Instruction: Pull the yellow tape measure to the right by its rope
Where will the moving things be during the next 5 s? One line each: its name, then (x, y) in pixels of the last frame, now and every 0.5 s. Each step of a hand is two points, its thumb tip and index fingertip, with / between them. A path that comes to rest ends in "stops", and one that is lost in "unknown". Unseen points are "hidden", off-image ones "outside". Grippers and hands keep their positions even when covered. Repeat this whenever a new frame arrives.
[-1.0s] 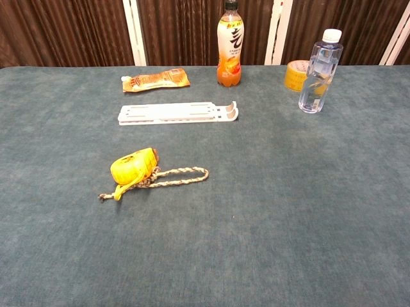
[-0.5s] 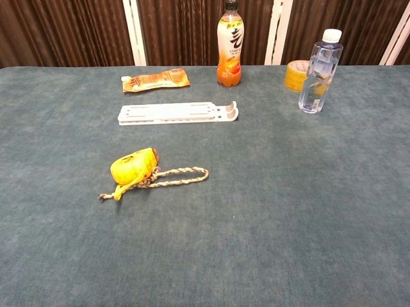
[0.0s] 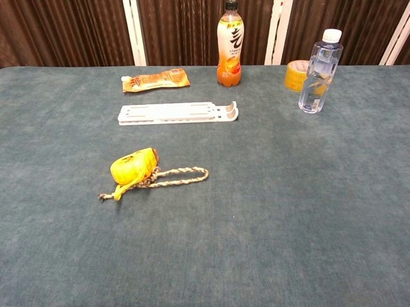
yellow tape measure with rope: (135, 168) (135, 168) (135, 168) (135, 168) (135, 168) (135, 168) (135, 168) (135, 168) (139, 169) (140, 170) (163, 177)
five-fingered robot hand: outside (403, 154)/(354, 84) (259, 166)/(238, 125) (224, 167)/(215, 140) (202, 169)/(201, 153) (196, 180)/(195, 165) (192, 182)/(193, 173) (190, 180)/(194, 172) (208, 168)/(215, 160) (256, 165)/(263, 158) (334, 163)/(343, 157)

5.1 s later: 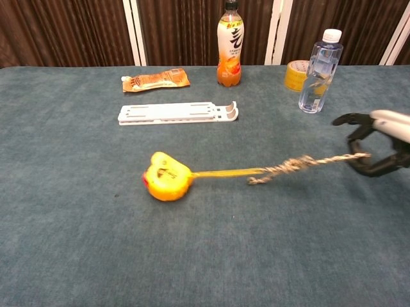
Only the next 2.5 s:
yellow tape measure with rope: (167, 178) (242, 186) (328, 193) (381, 196) (399, 197) (400, 197)

